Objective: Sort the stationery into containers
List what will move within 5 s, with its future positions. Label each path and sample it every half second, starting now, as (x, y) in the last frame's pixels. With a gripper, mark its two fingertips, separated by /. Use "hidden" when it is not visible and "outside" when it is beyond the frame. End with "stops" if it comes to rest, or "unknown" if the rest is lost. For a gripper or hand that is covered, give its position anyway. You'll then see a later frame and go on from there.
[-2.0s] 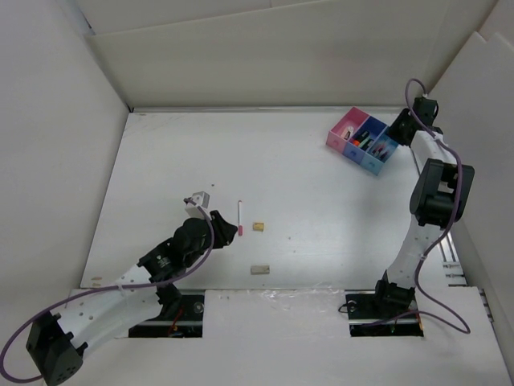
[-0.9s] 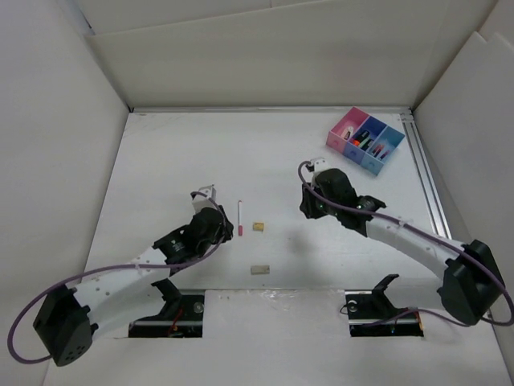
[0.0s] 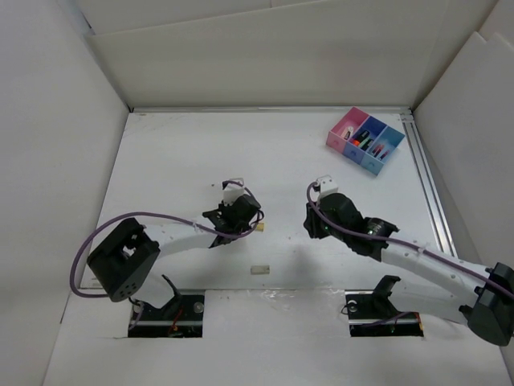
white pen with pink cap: hidden hidden hidden hidden hidden (365, 140) (363, 141) (345, 141) (344, 155) (343, 160) (346, 161)
robot's left gripper: (237, 220)/(243, 219) (240, 217)/(245, 217) (243, 212)/(246, 212) (283, 165)/(286, 165) (340, 145)/(343, 146) (362, 142)/(364, 143) (359, 143)/(362, 144) (341, 143)/(343, 145) (343, 152)/(345, 153) (343, 156)/(345, 158) (343, 158)/(345, 159)
robot's right gripper: (304, 224)/(310, 222) (307, 222)/(313, 220) (316, 219)/(324, 218) (350, 197)/(361, 199) (369, 190)/(380, 195) (371, 194)/(382, 199) (369, 192)/(380, 196) (366, 139)/(378, 143) (350, 135)/(364, 135) (347, 142)/(358, 142) (344, 140)/(347, 140)

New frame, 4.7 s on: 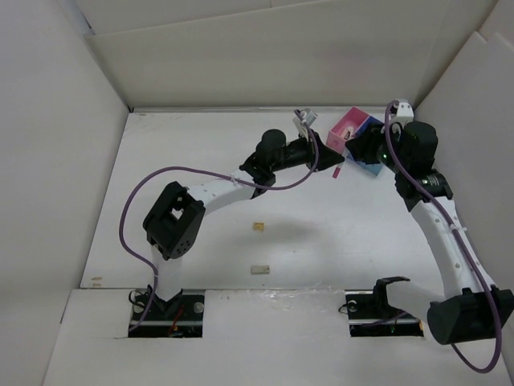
white pen with pink cap: (342, 161) (348, 161) (358, 157) (374, 147) (387, 138) (382, 143) (381, 147) (381, 150) hidden hidden hidden
robot's left gripper: (343, 156)/(345, 157) (344, 159)/(345, 160) (321, 160)/(339, 169) (291, 217)/(314, 227) (263, 233)/(287, 242) (256, 242)/(278, 251) (254, 248)/(273, 257) (257, 266)/(276, 279) (258, 264)/(270, 272) (265, 267)/(270, 270) (271, 209)/(277, 210)
robot's right gripper: (347, 142)/(354, 141) (345, 140)/(347, 140) (364, 129)/(366, 130) (390, 121)/(392, 122) (396, 119)/(398, 120) (392, 123)/(395, 126) (393, 123)/(399, 128) (354, 131)/(361, 133) (371, 136)/(378, 138) (366, 140)/(374, 142) (336, 169)/(344, 168)

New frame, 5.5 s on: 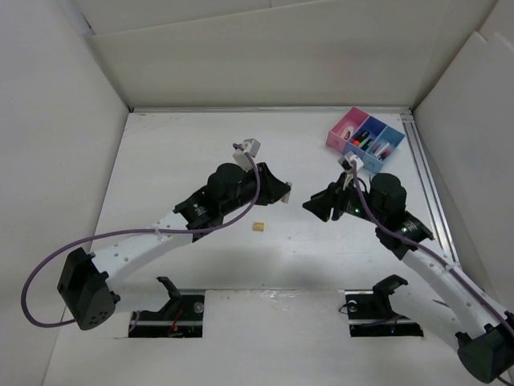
grey-white eraser: (287, 192) (297, 191) (298, 190) (298, 190) (299, 189) (306, 180) hidden hidden hidden (346, 133) hidden
robot's left gripper: (284, 186)/(289, 186) (296, 184)/(300, 185) (296, 184)/(300, 184) (297, 187)/(301, 188) (296, 187)/(300, 187) (279, 184)/(294, 185) (258, 190)/(275, 191) (247, 218)/(265, 219) (245, 222)/(263, 223) (243, 224)/(261, 224) (248, 225)/(250, 225)
robot's right gripper: (302, 204)/(309, 198) (286, 207)/(294, 199) (286, 204)/(294, 196) (288, 200)/(294, 194) (291, 197)/(293, 195) (295, 191)/(296, 191) (324, 154)/(326, 153) (352, 131)/(354, 131) (347, 133)/(349, 134) (345, 129)/(352, 131) (330, 144)/(330, 144)

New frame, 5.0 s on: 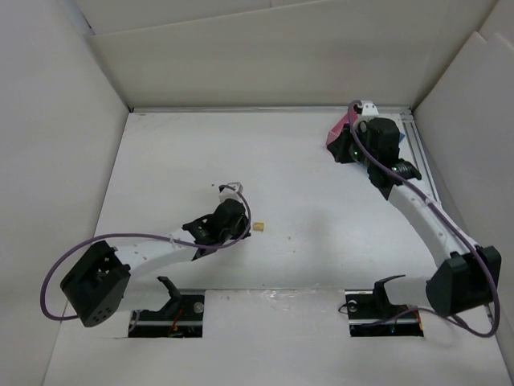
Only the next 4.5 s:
small yellow eraser: (258, 227) (264, 225) (279, 226) hidden hidden hidden hidden hidden (343, 133) (343, 133)
robot's left gripper: (248, 225)/(250, 225) (254, 223)/(256, 223) (273, 221)/(275, 221) (240, 205)/(251, 204) (224, 210)/(240, 208) (220, 209)/(243, 206) (232, 218)/(257, 217) (234, 221)/(258, 220) (234, 220)/(258, 220) (225, 210)/(249, 213)
robot's right gripper: (329, 145)/(329, 145) (318, 167)/(318, 167) (303, 215)/(308, 213) (284, 238)/(296, 231) (277, 227)/(287, 221) (281, 219)/(284, 218) (329, 133)/(332, 133) (342, 127)/(344, 128) (340, 117)/(361, 122) (336, 154)/(361, 153)

